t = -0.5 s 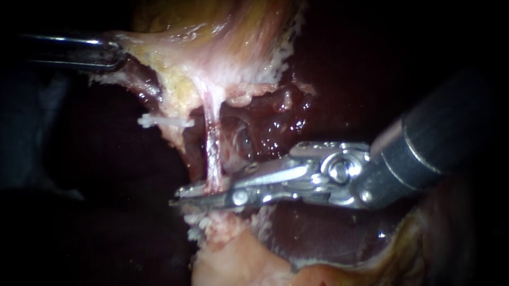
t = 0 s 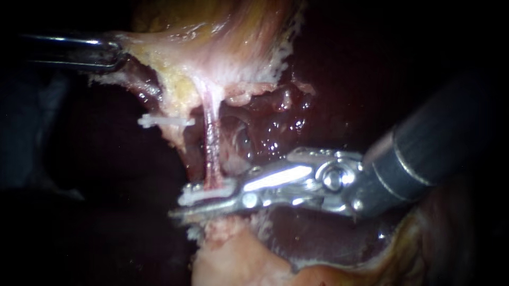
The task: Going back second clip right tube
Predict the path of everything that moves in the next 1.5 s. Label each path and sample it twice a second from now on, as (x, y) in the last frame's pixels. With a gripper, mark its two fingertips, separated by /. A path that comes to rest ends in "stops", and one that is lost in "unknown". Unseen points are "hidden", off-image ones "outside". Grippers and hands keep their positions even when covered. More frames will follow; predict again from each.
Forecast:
white surgical clip: (206, 205) (216, 192) (216, 193) (225, 193)
yellowish gallbladder with tube: (210, 54) (210, 52) (210, 52) (222, 56)
left gripper: (131, 45)/(127, 64) (130, 45)/(126, 64) (130, 45)/(126, 64) (150, 56)/(146, 74)
right gripper: (180, 202)/(169, 215) (228, 164)/(204, 207) (299, 133)/(294, 182) (306, 133)/(303, 183)

